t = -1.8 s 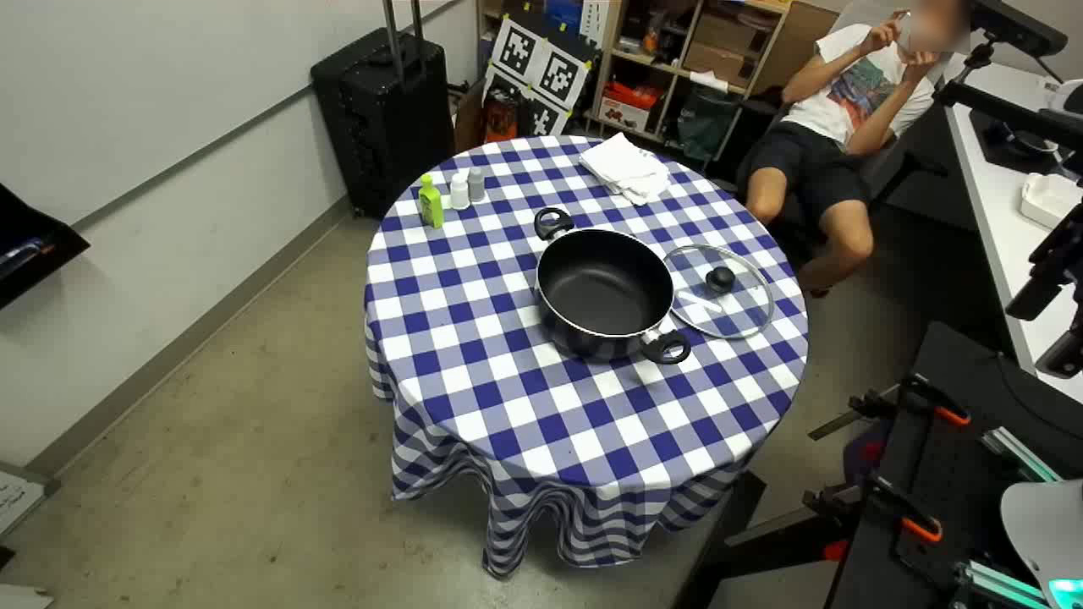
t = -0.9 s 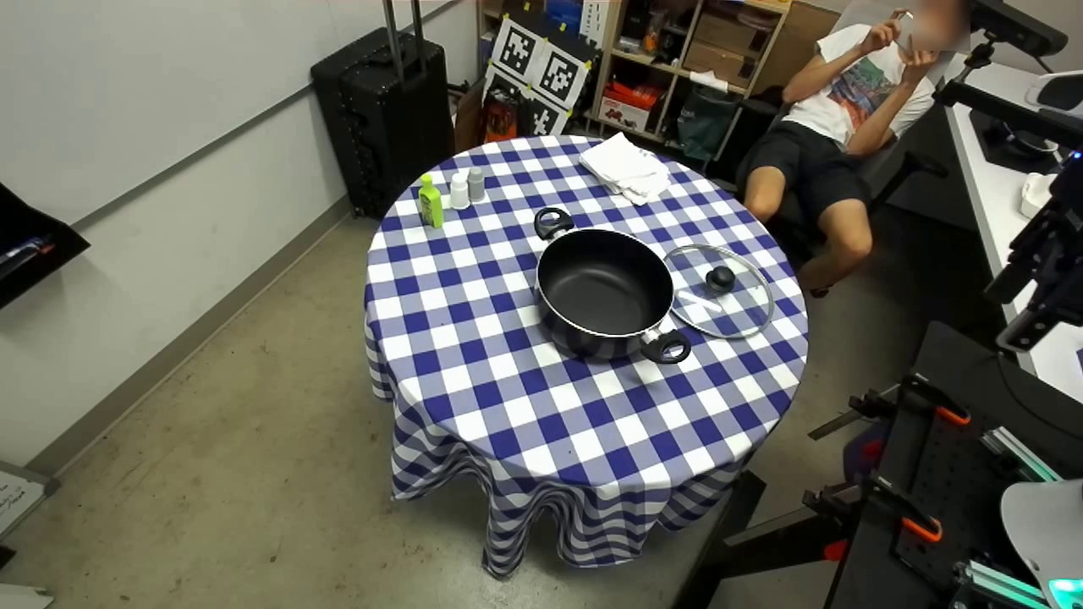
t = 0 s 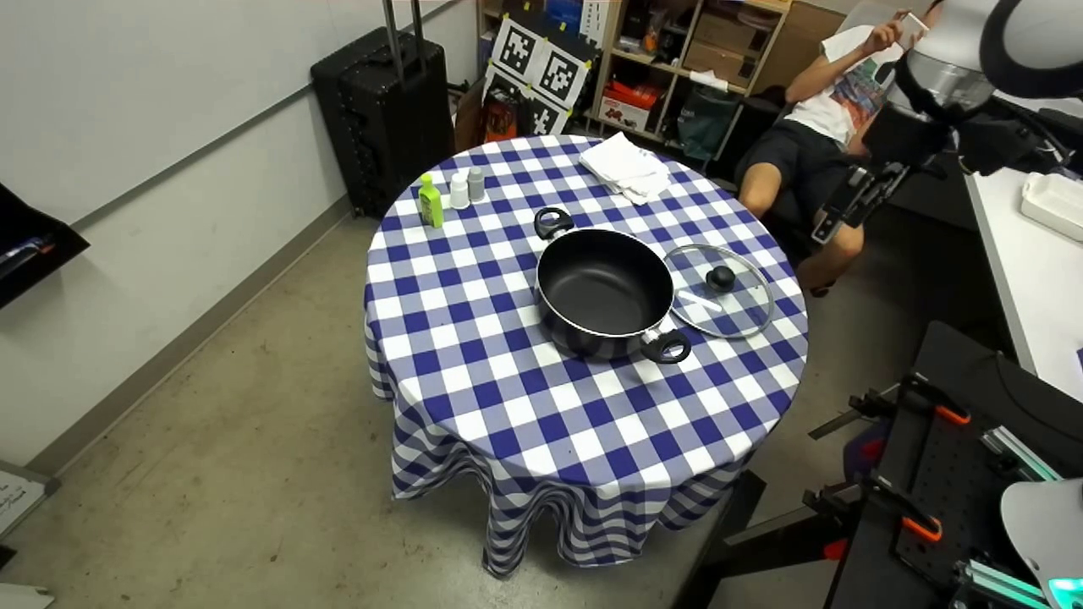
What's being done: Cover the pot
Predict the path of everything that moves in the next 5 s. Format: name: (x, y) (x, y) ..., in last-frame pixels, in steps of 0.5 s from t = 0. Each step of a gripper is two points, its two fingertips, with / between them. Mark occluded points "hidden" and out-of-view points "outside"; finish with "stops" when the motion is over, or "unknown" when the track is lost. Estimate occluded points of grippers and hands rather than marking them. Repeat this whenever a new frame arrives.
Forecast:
gripper: (847, 224)/(818, 240) (793, 219)/(756, 228) (772, 237)/(733, 244) (756, 250)/(718, 257) (743, 264)/(706, 269) (736, 276)/(700, 281) (736, 277)/(700, 282) (737, 273)/(701, 278) (729, 276)/(709, 280) (728, 278)/(708, 282) (748, 287)/(727, 289)

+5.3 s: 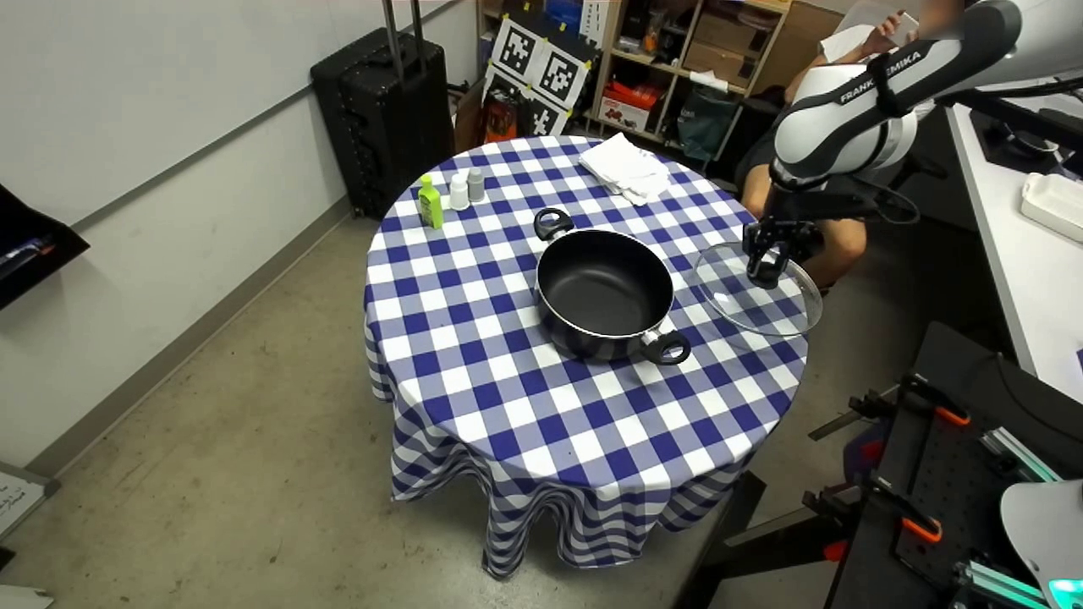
glass lid with black knob: (758, 288) (783, 240) (747, 228) (704, 229) (660, 232) (619, 236) (616, 251) (613, 266) stops
gripper: (775, 273)/(753, 275) (804, 220)/(778, 221) (769, 199)/(742, 205) (710, 194)/(684, 204) (674, 184)/(649, 193) (638, 214)/(614, 222) (627, 243)/(604, 251) stops

